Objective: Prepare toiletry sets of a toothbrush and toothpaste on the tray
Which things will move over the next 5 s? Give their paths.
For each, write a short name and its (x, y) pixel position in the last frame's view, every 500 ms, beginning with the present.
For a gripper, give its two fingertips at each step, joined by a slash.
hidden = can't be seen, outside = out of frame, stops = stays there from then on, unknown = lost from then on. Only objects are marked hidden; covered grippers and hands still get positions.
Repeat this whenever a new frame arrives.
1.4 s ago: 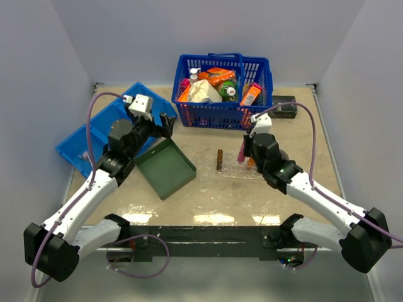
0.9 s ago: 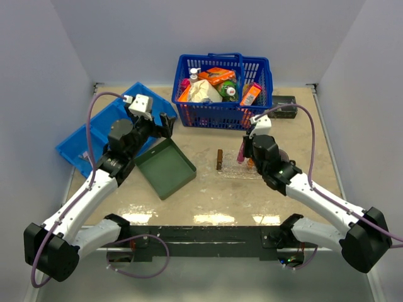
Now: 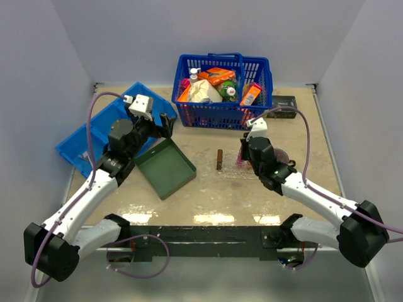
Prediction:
robot's left gripper: (152, 111)/(174, 117) (152, 111)/(174, 117) (152, 111)/(174, 117) (152, 111)/(174, 117) (151, 113)/(173, 117) (106, 136)/(125, 127) (84, 155)/(97, 146) (89, 162)/(100, 155) (88, 164)/(98, 158) (89, 164)/(98, 159) (93, 161)/(96, 159)
robot's right gripper: (243, 142)/(243, 142) (243, 142)/(245, 142) (242, 142)/(247, 141) (235, 140)/(248, 138) (227, 135)/(245, 132) (242, 124)/(259, 124) (252, 121)/(270, 122) (259, 121)/(277, 123) (263, 121)/(280, 124) stops

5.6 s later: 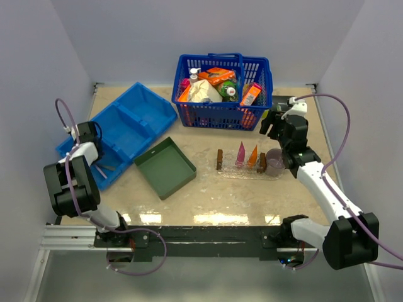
pink toothbrush: (96, 165) (98, 162) hidden (148, 129) (185, 139) (203, 156) (205, 160) (205, 160) (206, 160) (208, 157) (220, 150)
robot's left gripper: (90, 162)/(91, 161) (87, 156)/(88, 155) (89, 144)/(90, 143) (124, 122)/(125, 122) (193, 130)/(194, 131) (211, 154)/(211, 154) (212, 157)/(212, 158) (212, 156)/(212, 157) (212, 155)/(212, 156) (209, 144)/(212, 159) (186, 119)/(197, 135)
robot's right gripper: (263, 121)/(279, 124) (263, 120)/(279, 123) (264, 115)/(281, 118) (253, 116)/(267, 116) (225, 123)/(238, 119) (213, 137)/(222, 128) (213, 148)/(220, 138) (214, 149)/(219, 142) (216, 147)/(218, 144) (217, 142)/(220, 140) (232, 136)/(236, 135)

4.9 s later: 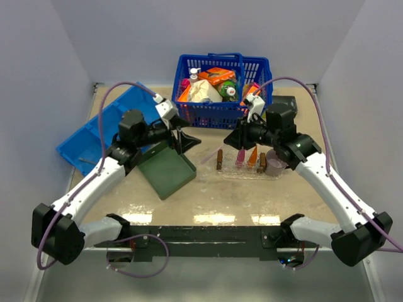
pink toothbrush: (216, 151) (231, 147) (240, 145) (240, 146) (239, 147) (238, 148) (237, 149) stops
robot's left gripper: (191, 124)/(201, 140) (185, 118)/(197, 134) stops
robot's right gripper: (226, 140)/(229, 138) (245, 134)/(249, 133) (248, 134)/(253, 133) (249, 134)/(253, 133) (247, 136)/(251, 135) (243, 137)/(247, 136) (241, 140)/(245, 139) (240, 141)/(244, 140) (239, 140)/(243, 140) (237, 141)/(245, 140) (236, 141)/(248, 139)

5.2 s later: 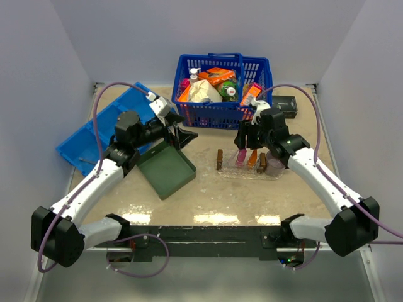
grey toothbrush: (98, 164) (98, 164) (98, 164) (98, 164) (98, 164) (98, 164) (98, 164) (97, 162) (97, 161) (97, 157) (104, 147)
robot's left gripper: (185, 118)/(197, 133) (181, 116)/(195, 131) (147, 118)/(166, 123) (100, 148)/(115, 142) (93, 162)/(101, 156) (96, 169)/(102, 163) (97, 166)/(102, 161) (100, 162)/(100, 162) (95, 159)/(95, 159) (93, 151)/(93, 151) (99, 141)/(99, 141)
robot's right gripper: (235, 141)/(249, 139) (236, 139)/(250, 138) (243, 128)/(257, 127) (253, 117)/(266, 116) (259, 108)/(274, 108) (265, 106)/(279, 107) (265, 105)/(279, 106) (265, 106)/(279, 107) (265, 105)/(279, 106) (264, 105)/(278, 106) (257, 110)/(271, 110)

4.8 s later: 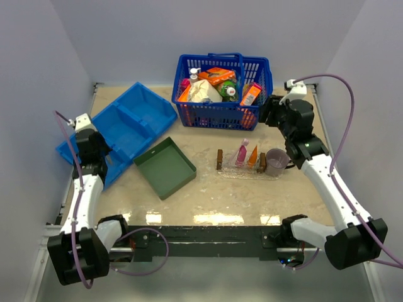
grey toothbrush: (101, 149) (109, 142) (142, 122) (177, 130) (187, 137) (192, 140) (193, 140) (194, 139) (195, 139) (196, 142) (201, 153)
robot's left gripper: (100, 143)/(100, 143) (109, 138)/(109, 138) (143, 125)/(143, 125) (178, 134)/(178, 134) (187, 140)/(187, 140) (191, 143)/(191, 144) (192, 144)/(192, 144) (187, 141)/(196, 153) (188, 144)/(195, 151) (194, 150)/(195, 151) (203, 163)/(203, 164)
robot's right gripper: (260, 107)/(273, 108) (253, 113)/(266, 113) (230, 118)/(242, 115) (202, 126)/(213, 120) (197, 121)/(207, 116) (194, 126)/(201, 121) (195, 125)/(197, 124) (197, 122)/(198, 122) (197, 122)/(198, 121) (195, 123)/(201, 121) (215, 131)/(227, 123)

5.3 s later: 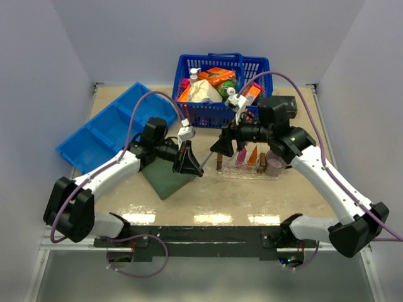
grey toothbrush: (205, 162) (205, 162) (205, 162) (205, 162) (205, 162) (206, 161) (206, 154) (205, 150) (206, 155) (206, 159) (206, 159)
robot's left gripper: (203, 173)/(203, 174) (203, 175)/(202, 176) (203, 175)/(203, 176) (203, 175)/(203, 176) (203, 175)/(203, 176) (203, 175)/(203, 176) (203, 164)/(204, 175) (201, 160)/(204, 165) (206, 168)/(206, 169) (207, 172)/(207, 173) (207, 172)/(207, 173)
robot's right gripper: (211, 148)/(219, 137) (208, 154)/(213, 144) (210, 152)/(215, 140) (209, 149)/(211, 143) (209, 149)/(211, 144) (209, 146)/(209, 146) (207, 141)/(208, 141) (207, 137)/(207, 137) (209, 138)/(214, 135) (210, 142)/(217, 135) (212, 143)/(216, 140)

